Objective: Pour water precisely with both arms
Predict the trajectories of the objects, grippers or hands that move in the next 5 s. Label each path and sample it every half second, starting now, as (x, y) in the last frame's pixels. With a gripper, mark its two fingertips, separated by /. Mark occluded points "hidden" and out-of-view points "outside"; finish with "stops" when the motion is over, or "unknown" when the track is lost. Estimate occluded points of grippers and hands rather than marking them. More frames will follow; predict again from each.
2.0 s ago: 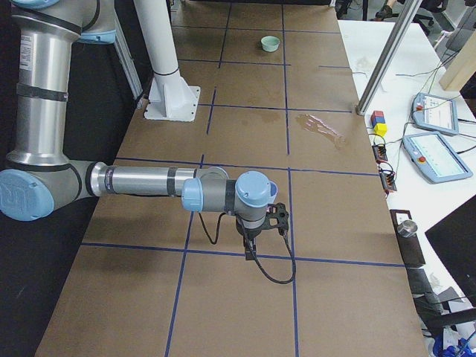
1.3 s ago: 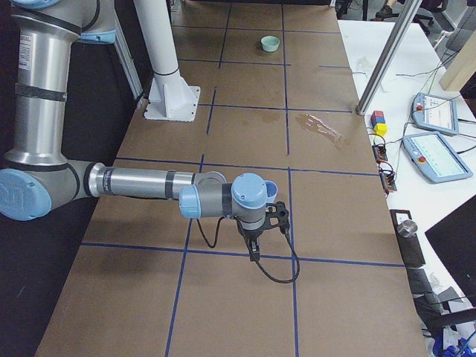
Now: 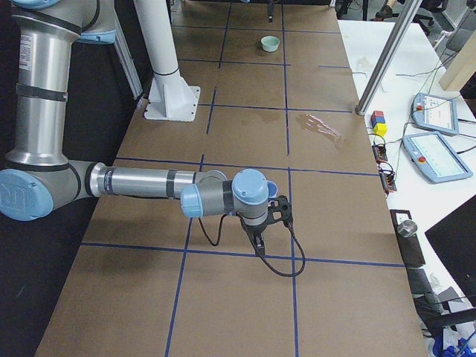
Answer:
pale green bowl: (270, 44) (270, 44) (270, 44) (270, 44) (270, 44) (270, 45) (275, 50) (271, 65) (266, 81) (265, 94) (265, 102)
robot's left gripper: (272, 18)/(271, 23) (270, 28)/(270, 33) (268, 34)/(268, 39) (267, 40)/(267, 45) (267, 44)/(267, 45) (271, 44)/(271, 44) (277, 45)/(277, 46) (268, 66)/(268, 66) (264, 82)/(264, 82) (264, 96)/(264, 96) (264, 100)/(264, 100)

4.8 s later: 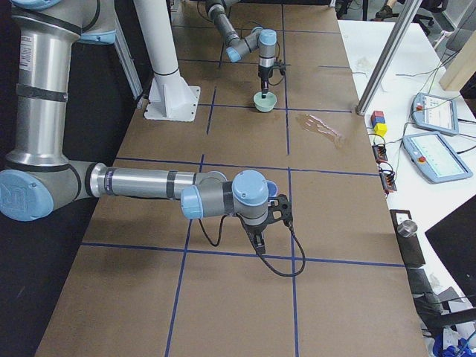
robot's left gripper: (264, 99)/(264, 100) (264, 97)/(265, 101) (268, 79)/(270, 86) (274, 63)/(274, 69) stops
robot's right gripper: (254, 223)/(260, 248) (254, 222)/(260, 248) (257, 212)/(263, 237) (259, 177)/(264, 201) (258, 156)/(260, 177) (252, 163)/(254, 183) (254, 173)/(255, 193) (255, 180)/(256, 199) (260, 188)/(261, 206) (263, 190)/(264, 208) (265, 189)/(266, 207)

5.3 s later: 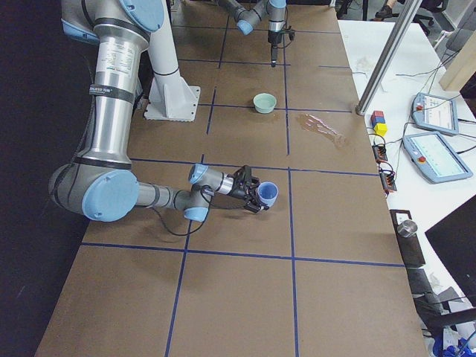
blue cup: (267, 193) (271, 192) (274, 187) (277, 173) (281, 153) (285, 129) (282, 112) (276, 102) (274, 100) stops
robot's right gripper: (268, 190)/(269, 208) (273, 190)/(274, 207) (275, 191)/(276, 205) (280, 180)/(282, 193) (287, 149)/(291, 160) (290, 129)/(294, 138) (284, 112)/(287, 116) (278, 105)/(281, 106) (276, 106)/(279, 103) (276, 107)/(279, 100) (276, 108)/(280, 97)

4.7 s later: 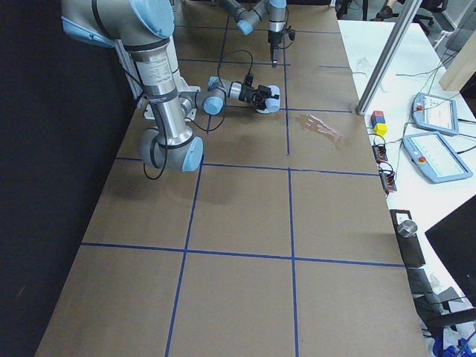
blue cup: (272, 99) (272, 98) (272, 98) (272, 97) (272, 94) (272, 91) (271, 89) (269, 90) (269, 102) (270, 120) (271, 138)
robot's right gripper: (276, 108)/(280, 99) (276, 107)/(280, 97) (276, 107)/(280, 96) (276, 107)/(280, 96) (276, 107)/(280, 95) (276, 104)/(280, 93) (274, 98)/(279, 91) (272, 95)/(275, 99) (273, 95)/(274, 105) (277, 112)/(278, 123) (275, 139)/(276, 152)

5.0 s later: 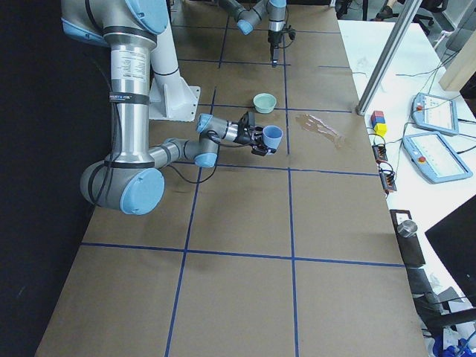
blue cup: (271, 138) (270, 157) (269, 177) (267, 186) (266, 189) (264, 191) (263, 189) stops
robot's right gripper: (275, 139)/(276, 152) (275, 168)/(276, 182) (273, 179)/(274, 194) (271, 178)/(273, 195) (271, 180)/(272, 197) (267, 186)/(269, 204) (260, 181)/(263, 199) (248, 182)/(251, 201) (240, 192)/(244, 212) (236, 197)/(241, 218) (244, 209)/(248, 231)

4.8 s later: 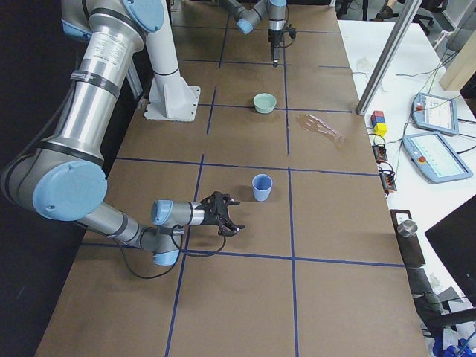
pale green bowl: (265, 103) (265, 103) (265, 103) (265, 103) (265, 103) (265, 103) (265, 103) (265, 103) (266, 99) (270, 89) (275, 79)
robot's left gripper: (273, 62)/(275, 68) (273, 63)/(275, 68) (273, 63)/(275, 69) (273, 65)/(275, 71) (270, 71)/(273, 77) (263, 86)/(267, 93) (260, 93)/(264, 100) (262, 98)/(262, 99) (262, 99)/(262, 99) (264, 96)/(265, 96) (271, 80)/(271, 80)
robot's right gripper: (240, 204)/(245, 226) (256, 215)/(260, 239) (272, 220)/(276, 247) (269, 214)/(273, 240) (251, 211)/(254, 238) (246, 213)/(247, 240) stops

